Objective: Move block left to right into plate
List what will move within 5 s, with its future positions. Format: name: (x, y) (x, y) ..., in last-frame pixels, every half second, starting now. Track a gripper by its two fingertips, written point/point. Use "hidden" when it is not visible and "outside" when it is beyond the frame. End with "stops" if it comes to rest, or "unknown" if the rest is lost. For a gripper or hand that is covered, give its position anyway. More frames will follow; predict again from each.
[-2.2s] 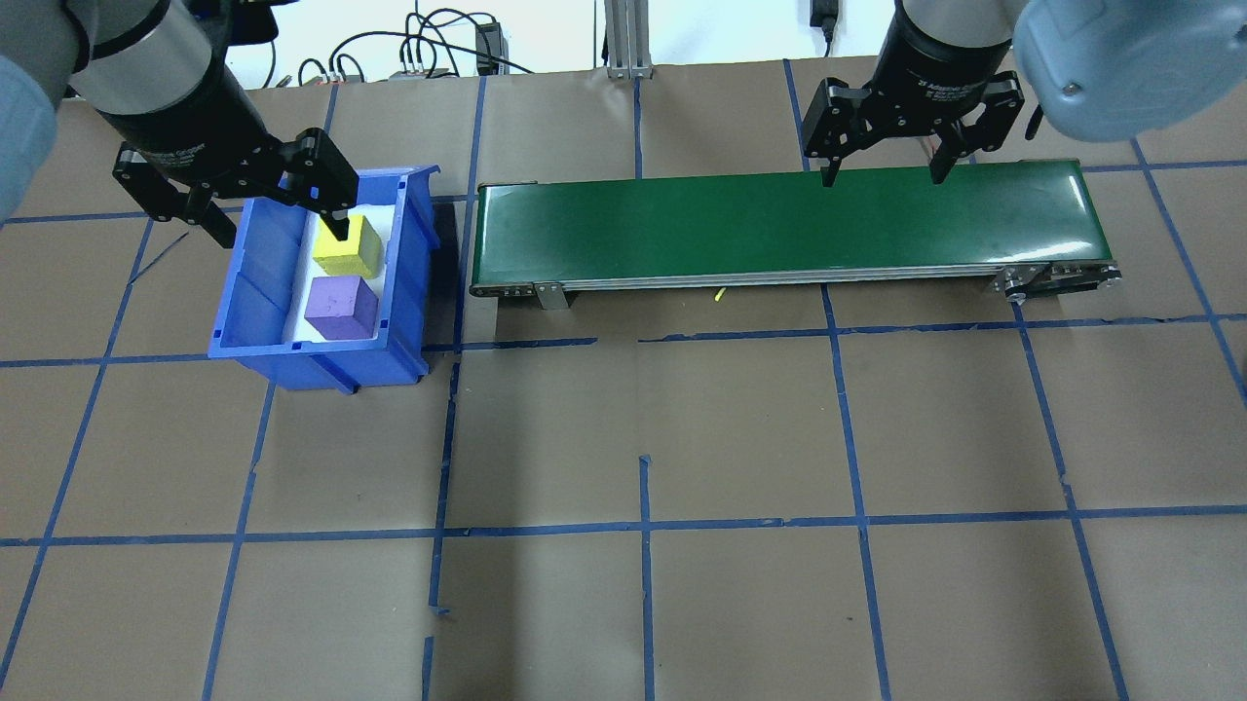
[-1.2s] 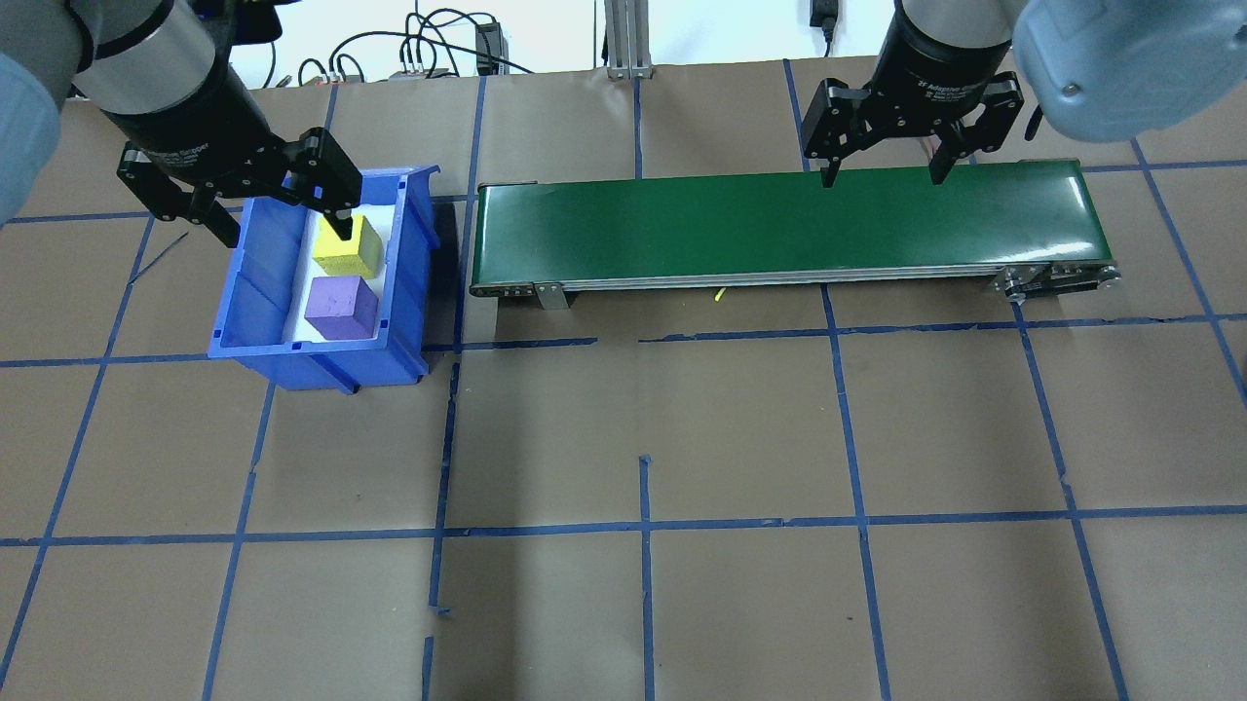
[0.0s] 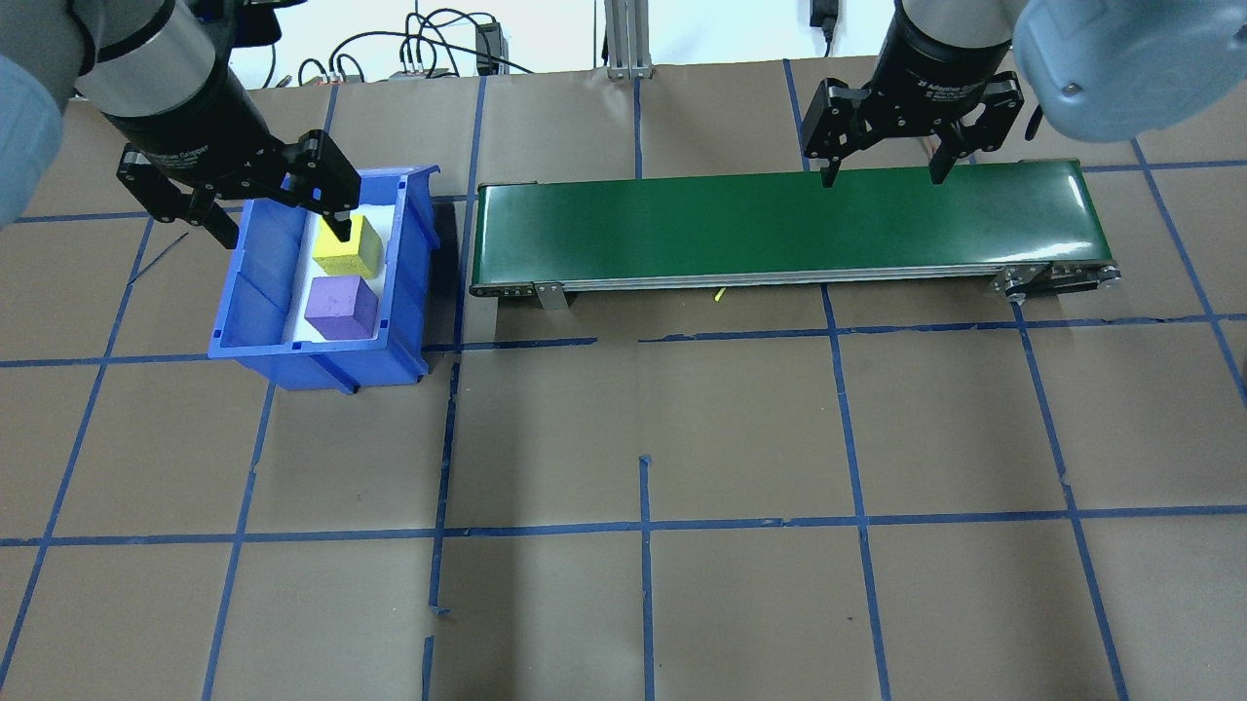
purple block: (341, 308) (341, 308) (341, 308) (341, 308) (341, 308) (341, 308) (341, 308) (336, 302) (324, 275) (355, 212) (447, 182)
robot's left gripper: (237, 240)/(343, 234) (238, 236)/(342, 230) (249, 227)/(335, 221) (252, 255)/(327, 249) (269, 277)/(339, 271) (279, 290)/(347, 284) (294, 299)/(356, 292) (326, 313)/(346, 311) (310, 289)/(330, 287) (332, 212)/(355, 211) (444, 178)/(465, 178)

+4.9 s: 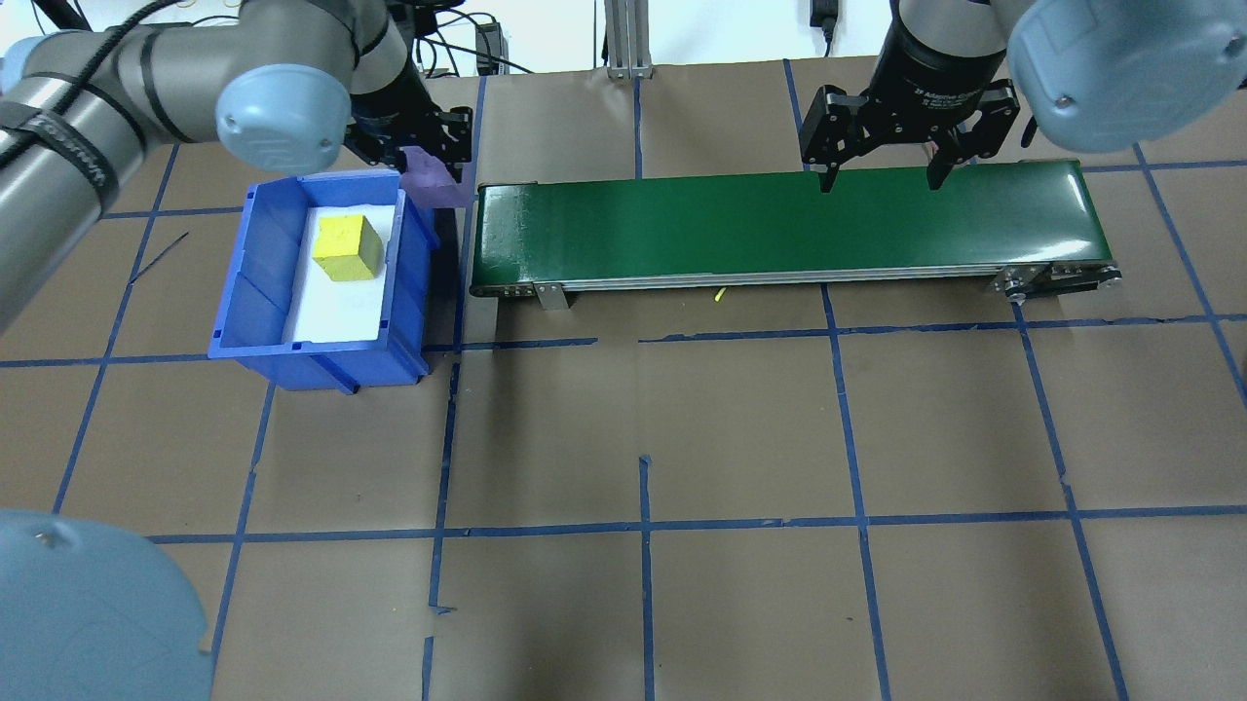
purple block: (433, 177) (501, 200) (529, 227) (558, 224) (584, 222) (610, 221) (635, 220) (661, 219) (688, 218) (713, 218) (736, 216)
yellow block: (347, 247) (347, 247) (347, 247) (347, 247) (347, 247) (347, 247) (347, 247) (342, 243) (333, 228) (370, 209) (482, 201)
robot's left gripper: (422, 180)/(444, 180) (485, 199)/(522, 201) (493, 222)/(562, 225) (470, 203)/(544, 205) (341, 185)/(417, 184) (282, 217)/(353, 218) (297, 238)/(362, 237) (338, 246)/(362, 245) (317, 223)/(337, 222) (362, 192)/(386, 189) (477, 193)/(499, 191)
robot's right gripper: (826, 183)/(927, 182) (826, 184)/(927, 182) (826, 184)/(926, 182) (825, 182)/(926, 180) (825, 182)/(926, 181) (825, 183)/(926, 181) (825, 183)/(926, 181) (825, 183)/(926, 181) (825, 183)/(926, 181) (832, 180)/(933, 179) (904, 185)/(1001, 192)

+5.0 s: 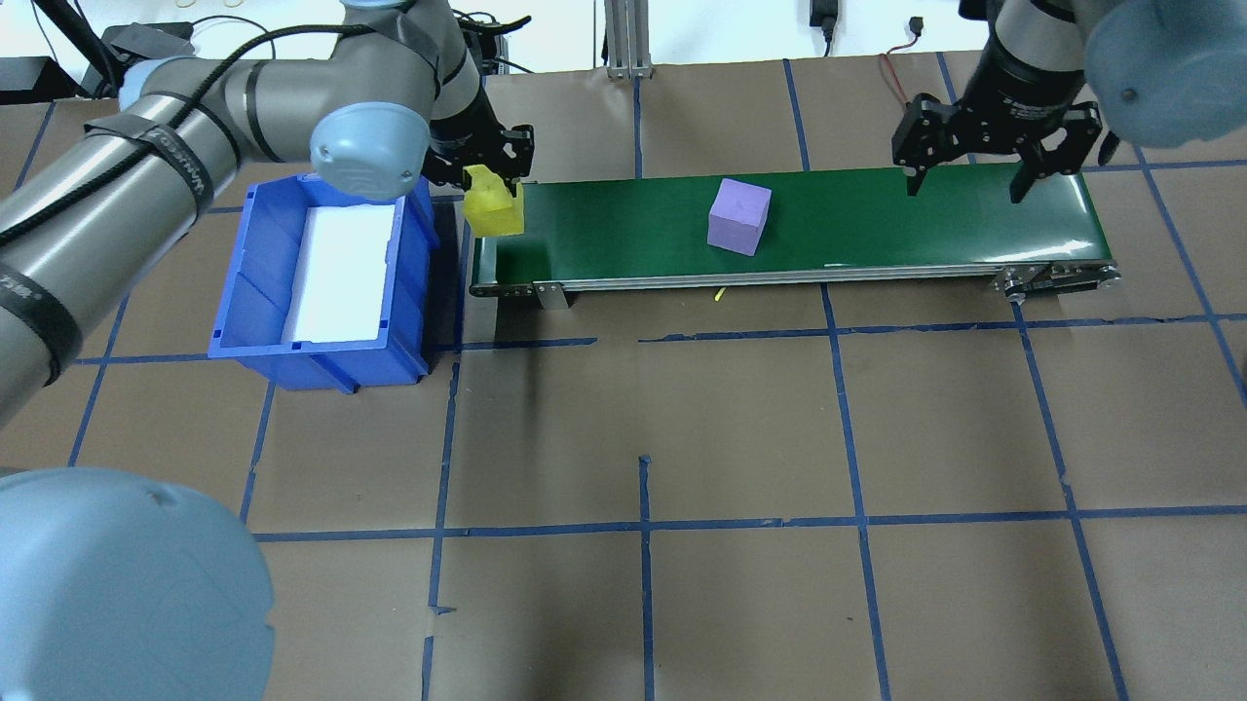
purple block: (738, 216) (767, 215) (793, 214) (819, 212) (842, 212) (868, 210) (895, 208) (922, 208) (945, 207) (956, 208) (1003, 206)
yellow block: (493, 201) (525, 223) (546, 235) (574, 233) (599, 232) (624, 231) (649, 230) (676, 229) (703, 227) (730, 226) (757, 225)
robot's left gripper: (483, 196)/(505, 194) (494, 220)/(563, 214) (486, 215)/(557, 209) (384, 187)/(468, 177) (238, 225)/(343, 216) (223, 241)/(333, 232) (239, 232)/(346, 225) (218, 220)/(328, 217) (208, 220)/(320, 216) stops
robot's right gripper: (915, 190)/(1012, 197) (1015, 205)/(1110, 224) (1025, 192)/(1118, 213) (1021, 203)/(1112, 226) (1008, 212)/(1095, 235) (962, 202)/(1038, 236) (933, 168)/(997, 207) (915, 173)/(975, 212) (909, 185)/(965, 222) (932, 212)/(947, 221) (975, 209)/(991, 216)

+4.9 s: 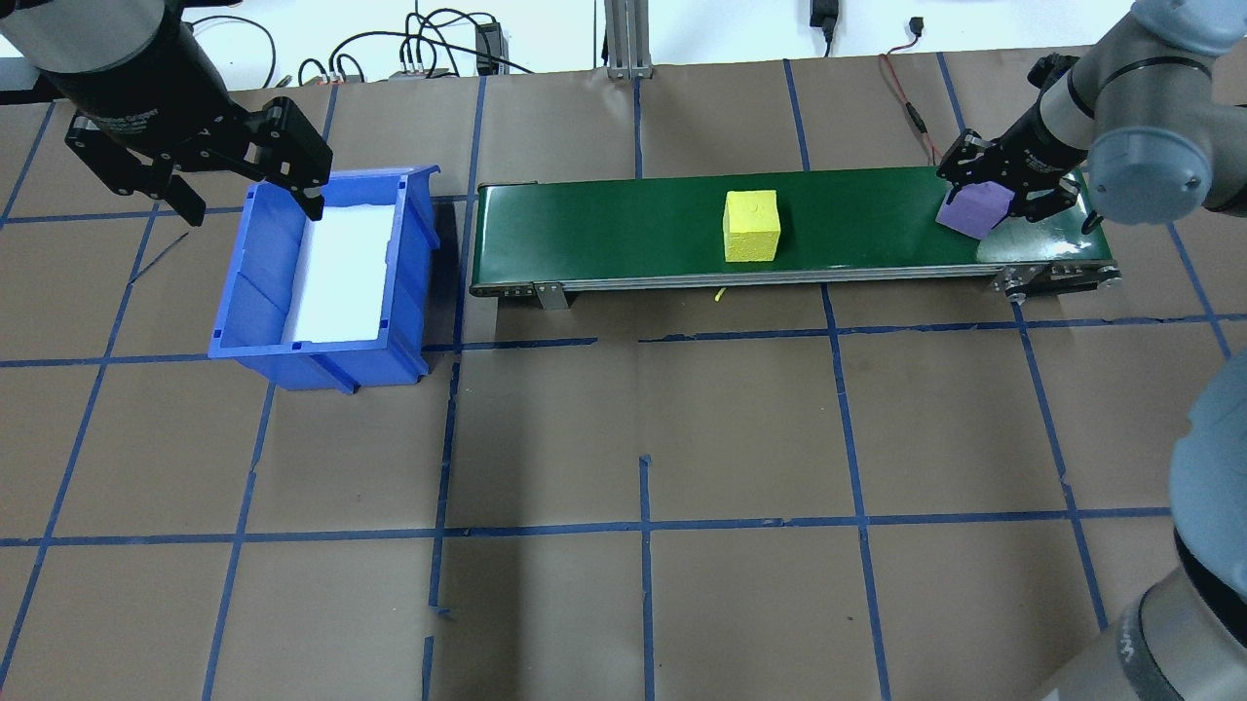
purple block: (976, 204) (1097, 210) hidden hidden hidden hidden hidden hidden hidden hidden hidden
yellow block: (752, 226) (777, 224) (804, 222) (827, 222) (854, 220) (883, 219) (909, 218) (937, 217) (962, 216) (990, 214) (1022, 217)
robot's right gripper: (959, 210)/(974, 218) (1104, 220)/(1124, 227) outside outside outside outside outside (1170, 183)/outside (956, 164)/(1028, 162) (945, 200)/(1014, 191) (970, 209)/(1042, 200)

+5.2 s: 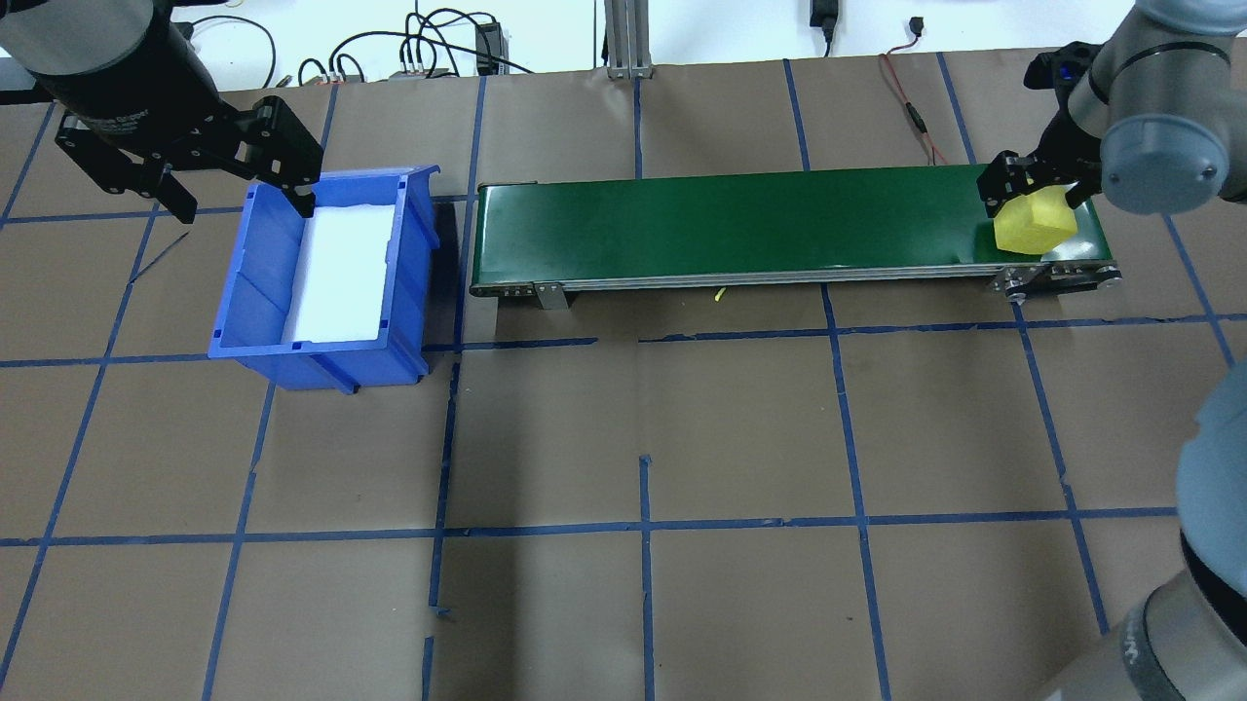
yellow block: (1035, 218) (1079, 225) (1111, 229) (1186, 254) hidden hidden hidden hidden hidden hidden hidden
robot's right gripper: (991, 212)/(1065, 207) (1034, 222)/(1099, 225) (1078, 233)/(1085, 233) (1175, 251)/(1182, 252) outside outside outside outside outside outside outside

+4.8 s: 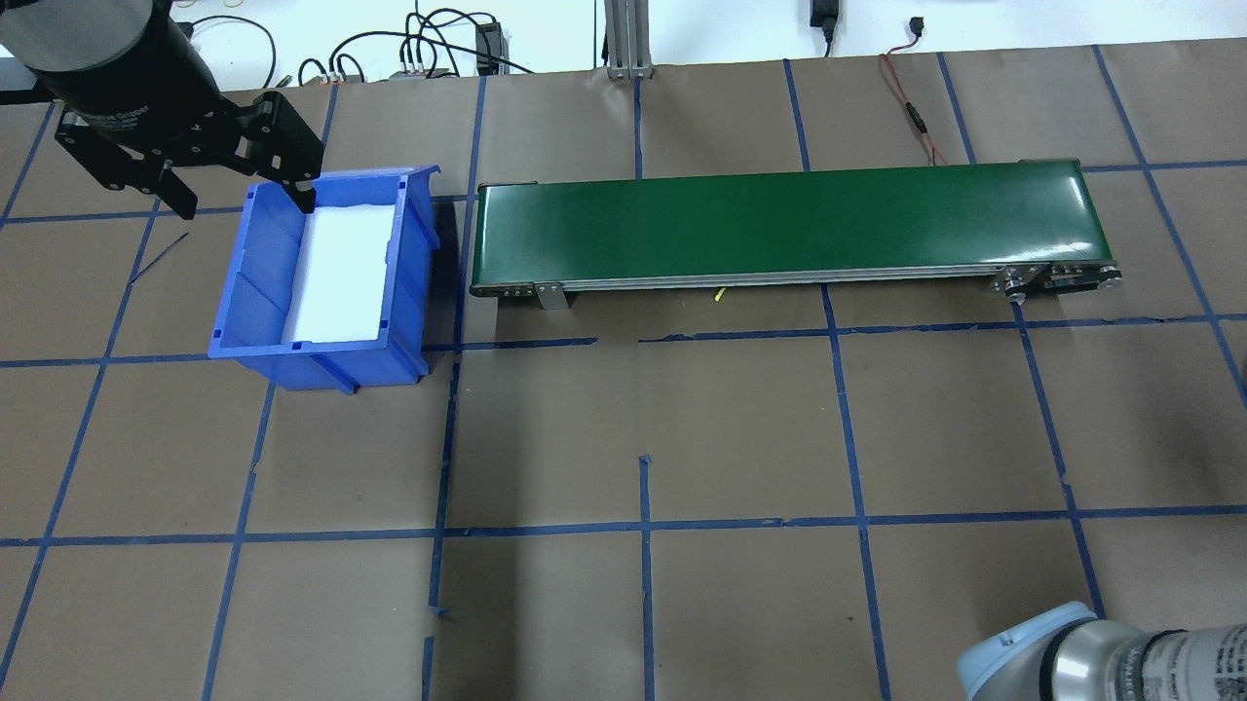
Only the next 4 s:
robot's right gripper: outside outside outside (1117, 132)/(1221, 137) (932, 122)/(1038, 134) (879, 153)/(990, 171) (839, 192)/(949, 204) (840, 211)/(955, 213) (828, 220)/(943, 221)

